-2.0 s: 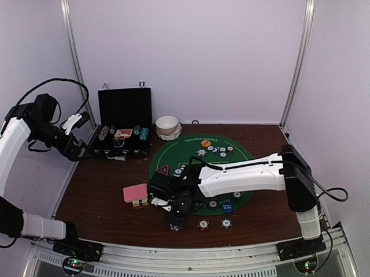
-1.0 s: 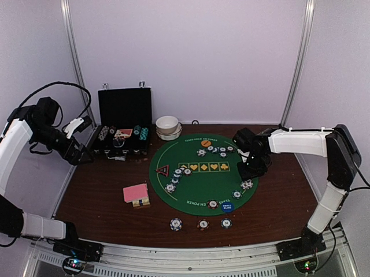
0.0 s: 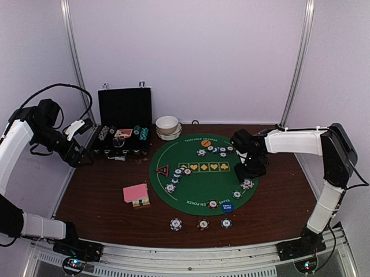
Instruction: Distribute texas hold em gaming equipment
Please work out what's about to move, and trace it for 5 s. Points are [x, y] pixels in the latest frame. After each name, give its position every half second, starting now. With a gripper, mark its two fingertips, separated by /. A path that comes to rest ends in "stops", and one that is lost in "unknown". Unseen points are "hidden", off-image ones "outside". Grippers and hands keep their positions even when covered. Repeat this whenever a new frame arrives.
robot's left gripper: [83, 152]/[94, 163] [97, 169]/[105, 182] [116, 177]/[121, 193] [125, 181]/[129, 198] [128, 183]/[130, 201] [128, 184]/[130, 202] [130, 185]/[131, 204] [129, 186]/[130, 204] [129, 187]/[129, 206] [130, 186]/[130, 205] [130, 189]/[130, 203]
robot's right gripper: [240, 181]/[254, 176] [208, 172]/[226, 168] [182, 178]/[201, 178] [185, 176]/[206, 177] [186, 176]/[207, 177] [187, 176]/[208, 177] [188, 176]/[209, 177] [188, 177]/[209, 177] [188, 177]/[209, 177] [190, 178]/[210, 179] [190, 179]/[209, 179]

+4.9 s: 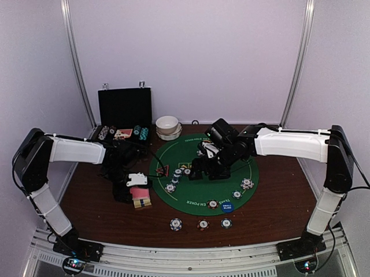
deck of red-backed cards: [138, 193] [138, 193] [138, 190] [139, 182] [141, 171] [142, 164] stops
robot's left gripper: [130, 189]/[130, 203] [130, 189]/[130, 203] [130, 188]/[130, 201] [130, 179]/[131, 193] [135, 165]/[137, 179] [134, 167]/[136, 180] [134, 167]/[136, 179] [136, 162]/[139, 180] [141, 162]/[143, 180] [142, 165]/[143, 178] [141, 166]/[142, 179]
robot's right gripper: [190, 179]/[209, 179] [191, 178]/[210, 179] [191, 179]/[209, 179] [187, 174]/[205, 177] [165, 162]/[178, 172] [154, 160]/[163, 171] [145, 162]/[150, 170] [142, 165]/[144, 167] [140, 167]/[141, 169] [140, 166]/[141, 168] [139, 164]/[145, 174]

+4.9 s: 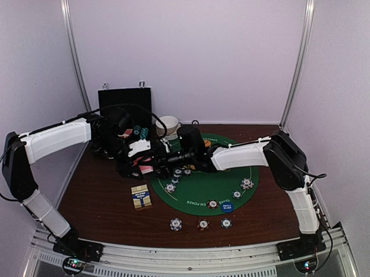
deck of red-backed cards: [142, 166] [141, 167] [140, 167] [139, 167] [137, 168] [134, 168] [133, 168] [132, 168] [132, 168] [133, 168] [136, 163]
red-backed playing card: hidden [144, 165] [146, 164] [145, 165] [149, 162] [165, 151] [172, 146] [171, 151] [172, 156] stops
robot's left gripper: [141, 165]/[142, 179] [140, 166]/[141, 180] [139, 166]/[140, 179] [138, 166]/[140, 179] [137, 167]/[138, 181] [133, 167]/[135, 180] [131, 166]/[133, 180] [131, 167]/[133, 180] [132, 168]/[134, 181] [132, 167]/[134, 180] [136, 163]/[139, 175]
robot's right gripper: [138, 164]/[144, 174] [142, 166]/[149, 174] [148, 165]/[155, 173] [150, 165]/[154, 170] [154, 165]/[154, 165] [172, 151]/[172, 151] [178, 143]/[178, 143] [176, 152]/[176, 152] [174, 151]/[183, 157] [176, 143]/[189, 150] [153, 161]/[164, 171]

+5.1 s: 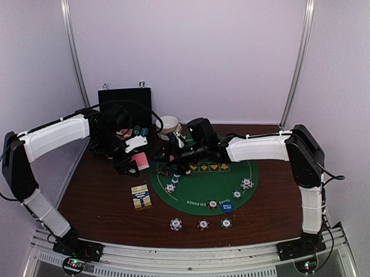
red-backed playing card: hidden hidden hidden hidden hidden hidden [143, 157] [148, 157] [149, 160] [162, 154] [196, 136]
robot's right gripper: [152, 160]/[162, 169] [145, 157]/[154, 167] [136, 157]/[145, 167] [138, 161]/[147, 170] [138, 157]/[146, 168] [135, 156]/[142, 168] [143, 156]/[150, 165] [147, 155]/[152, 162] [152, 158]/[154, 162] [164, 155]/[164, 155] [199, 135]/[199, 135]

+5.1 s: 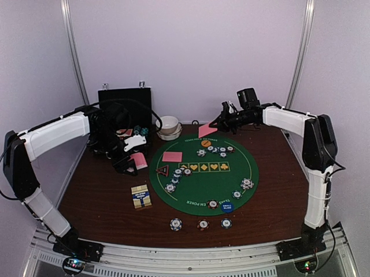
red-backed playing card: [208, 129] [210, 138] [212, 146] [213, 148] [213, 148] hidden hidden hidden hidden hidden hidden
red-backed playing card: hidden hidden hidden hidden hidden hidden hidden [129, 160] [130, 162] [135, 162] [136, 162]
robot's right gripper: [209, 127]/[209, 127] [216, 142]/[217, 143] [219, 137]/[229, 141] [204, 128]/[217, 135] [166, 152]/[177, 162] [148, 157]/[158, 168] [139, 159]/[149, 170] [133, 158]/[142, 170] [136, 159]/[143, 168] [143, 158]/[150, 167] [139, 159]/[147, 170]

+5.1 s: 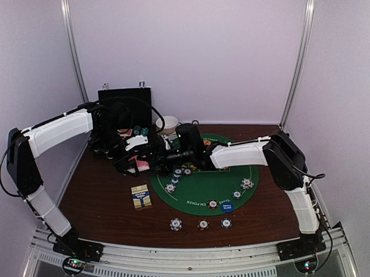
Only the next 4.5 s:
red-backed playing card: [136, 162] [136, 160] [136, 161] [136, 161] [136, 161] [136, 161] [140, 161] [143, 160] [143, 160] [155, 159]
robot's right gripper: [138, 159]/[146, 170] [146, 158]/[152, 167] [146, 152]/[150, 163] [147, 156]/[153, 168] [141, 155]/[147, 167] [133, 160]/[139, 172] [141, 160]/[146, 170] [146, 160]/[150, 167] [150, 160]/[151, 162] [160, 158]/[160, 158]

